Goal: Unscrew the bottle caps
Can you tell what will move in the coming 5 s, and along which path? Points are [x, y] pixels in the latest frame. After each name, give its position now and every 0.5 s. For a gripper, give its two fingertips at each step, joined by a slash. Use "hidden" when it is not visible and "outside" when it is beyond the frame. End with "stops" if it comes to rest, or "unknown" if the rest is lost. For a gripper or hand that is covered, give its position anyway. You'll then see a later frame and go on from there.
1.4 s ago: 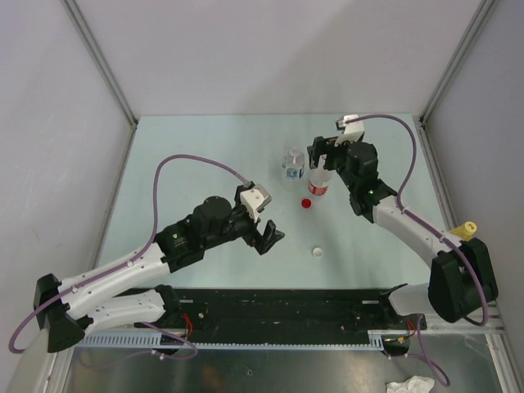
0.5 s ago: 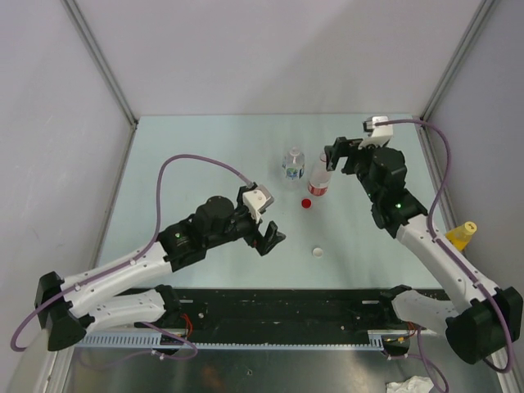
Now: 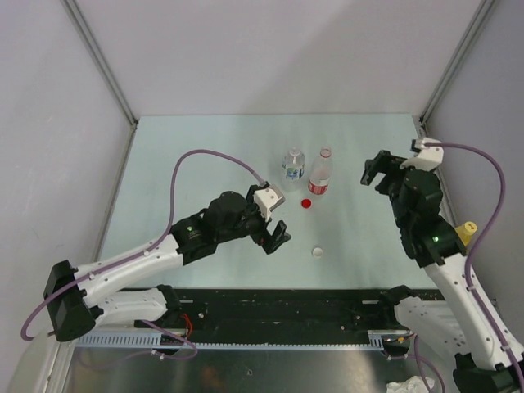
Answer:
yellow juice bottle: [451, 242] [451, 242] [451, 242] [451, 242] [451, 242] [451, 242] [446, 238] [412, 204] [375, 149] [313, 155] [282, 189]
robot's left gripper: [273, 212]/[291, 236] [278, 212]/[294, 238] [278, 211]/[293, 238] [277, 210]/[293, 237] [277, 209]/[292, 236] [276, 208]/[292, 235] [272, 204]/[289, 231] [261, 194]/[282, 220] [252, 183]/[275, 205] [244, 177]/[264, 198] [252, 186]/[262, 210]
robot's right gripper: [369, 161]/[399, 168] [430, 182]/[458, 201] [448, 192]/[471, 213] [461, 203]/[479, 223] [474, 214]/[485, 230] [468, 217]/[474, 228] [467, 216]/[473, 226] [434, 181]/[441, 190] [395, 120]/[405, 125] [325, 126]/[332, 123] [288, 157]/[292, 152]

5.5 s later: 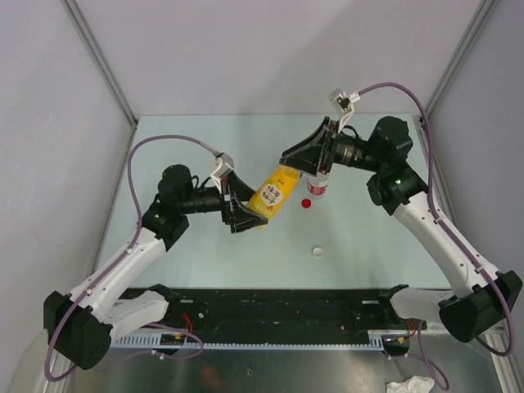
yellow juice bottle: [275, 192] [274, 192] [272, 190] [274, 196] [264, 200] [259, 199] [261, 201] [262, 201] [263, 202] [266, 212] [270, 222]
yellow bottle cap: hidden hidden hidden [297, 165] [289, 171] [282, 172] [284, 174] [286, 175] [287, 176] [292, 183] [298, 190]
robot's left gripper: [262, 198]/[268, 219] [273, 209]/[275, 224] [269, 207]/[274, 224] [261, 212]/[272, 228] [241, 212]/[256, 227] [235, 210]/[252, 226] [236, 212]/[252, 227] [236, 212]/[252, 228] [238, 213]/[253, 229] [245, 218]/[259, 235] [260, 234]/[268, 254]
robot's right gripper: [280, 160]/[282, 154] [279, 158]/[280, 153] [282, 153]/[290, 139] [286, 145]/[300, 136] [279, 160]/[291, 158] [279, 170]/[286, 170] [282, 173]/[286, 174] [283, 170]/[287, 172] [286, 172]/[288, 173] [290, 178]/[292, 176] [297, 190]/[298, 185]

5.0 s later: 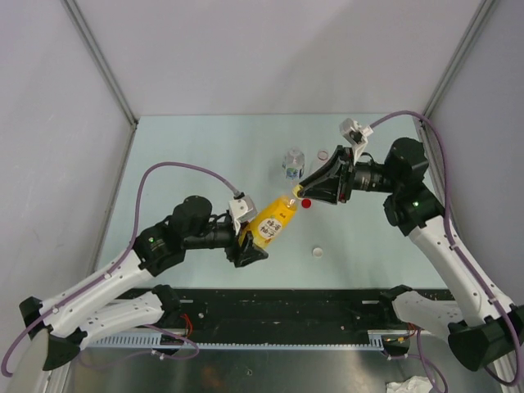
yellow juice bottle: [270, 223] [275, 233] [273, 224] [267, 208] [262, 200] [263, 205] [262, 206] [261, 206] [265, 212] [273, 227] [276, 233]
yellow bottle cap: [298, 191] [305, 203] [303, 193] [295, 180] [286, 174] [290, 184] [289, 186] [289, 186] [294, 186] [304, 199] [308, 204]
robot's left gripper: [261, 236]/[268, 255] [269, 250]/[269, 271] [268, 237]/[272, 258] [252, 217]/[264, 237] [238, 212]/[253, 230] [236, 216]/[251, 234] [234, 216]/[249, 233] [234, 216]/[249, 234] [247, 221]/[260, 240] [265, 239]/[270, 261] [272, 249]/[271, 272]
robot's right gripper: [298, 191]/[298, 186] [304, 202]/[303, 195] [302, 198]/[301, 175] [298, 186]/[301, 164] [292, 171]/[298, 164] [287, 178]/[293, 178] [286, 182]/[287, 182] [285, 181]/[287, 181] [291, 183]/[292, 179] [303, 199]/[302, 191] [307, 207]/[304, 198]

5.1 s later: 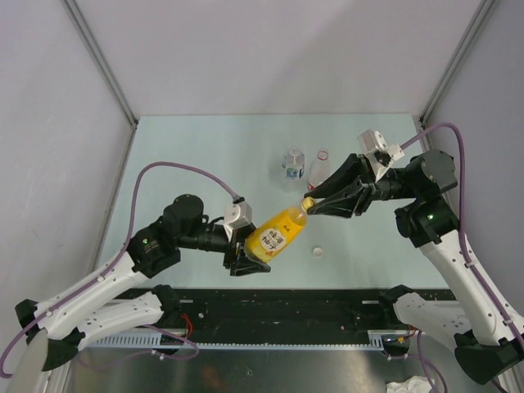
yellow juice bottle: [277, 233] [266, 214] [266, 203] [267, 204] [267, 205] [267, 205] [269, 209] [275, 220] [279, 232] stops
yellow bottle cap: [308, 204] [295, 182] [292, 174] [295, 181] [298, 187] [298, 185] [300, 185] [307, 193] [315, 205] stops
robot's left gripper: [271, 246]/[271, 269] [259, 224]/[268, 245] [246, 215]/[261, 233] [239, 214]/[255, 232] [238, 214]/[253, 232] [238, 212]/[253, 230] [243, 215]/[257, 235] [258, 226]/[268, 249] [269, 241]/[270, 266] [272, 246]/[270, 270] [269, 243]/[267, 267]
robot's right gripper: [306, 204]/[304, 195] [301, 198]/[302, 167] [303, 170]/[310, 153] [295, 170]/[301, 165] [294, 182]/[298, 181] [295, 187]/[296, 187] [298, 187]/[298, 185] [305, 196]/[305, 190] [312, 209]/[310, 200] [315, 212]/[312, 202] [313, 210]/[312, 196]

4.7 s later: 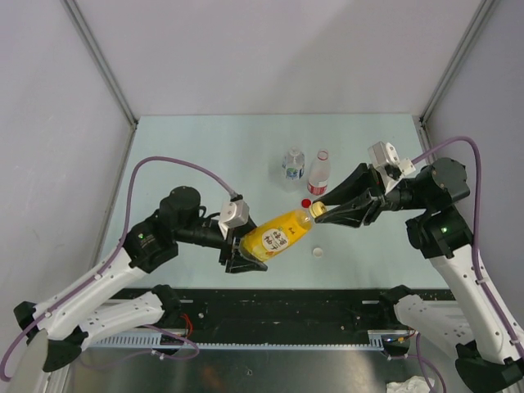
yellow juice bottle: [279, 234] [276, 233] [267, 224] [256, 208] [258, 190] [266, 188] [271, 186] [273, 190] [279, 205] [287, 225] [287, 230]
yellow bottle cap: [318, 210] [314, 208] [303, 199] [288, 176] [284, 152] [287, 152] [291, 153] [294, 156] [303, 168] [318, 190] [322, 197]
robot's left gripper: [270, 244]/[268, 268] [267, 242]/[266, 266] [259, 231]/[262, 256] [249, 216]/[258, 238] [245, 202]/[261, 218] [246, 201]/[264, 215] [252, 202]/[270, 217] [253, 204]/[271, 220] [275, 219]/[283, 241] [290, 246]/[285, 271] [289, 246]/[283, 271]
robot's right gripper: [314, 211]/[313, 201] [312, 212]/[312, 182] [311, 203]/[315, 169] [309, 192]/[315, 161] [295, 156]/[305, 142] [280, 143]/[290, 143] [282, 143]/[285, 144] [281, 145]/[284, 144] [293, 163]/[292, 155] [310, 198]/[306, 184] [308, 197]/[305, 183]

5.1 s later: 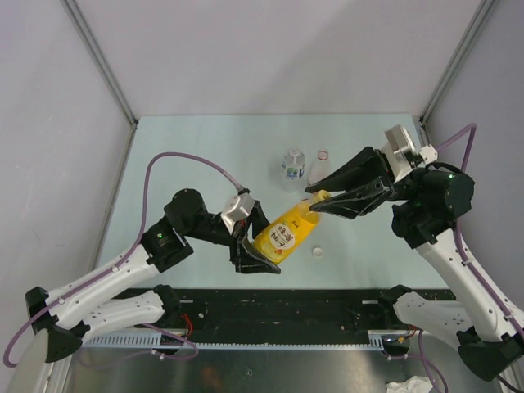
yellow juice bottle: [287, 230] [289, 237] [271, 230] [258, 216] [257, 189] [264, 185] [265, 186] [266, 189] [270, 202] [277, 224] [277, 233]
yellow bottle cap: [322, 197] [329, 210] [303, 200] [281, 183] [277, 149] [285, 146] [287, 148] [287, 151] [293, 154] [302, 156] [305, 155]
robot's left gripper: [288, 248]/[281, 272] [285, 255]/[274, 279] [278, 243]/[271, 268] [266, 224]/[266, 251] [255, 202]/[267, 222] [255, 203]/[269, 218] [255, 204]/[269, 219] [255, 204]/[269, 220] [263, 213]/[272, 232] [273, 241]/[270, 265] [273, 238]/[271, 262]
robot's right gripper: [309, 199]/[305, 185] [317, 212]/[312, 197] [311, 195]/[308, 174] [299, 168]/[302, 146] [298, 162]/[299, 134] [286, 140]/[285, 132] [279, 145]/[279, 139] [277, 144]/[277, 142] [284, 152]/[283, 147] [296, 159]/[294, 150] [296, 156]/[294, 148]

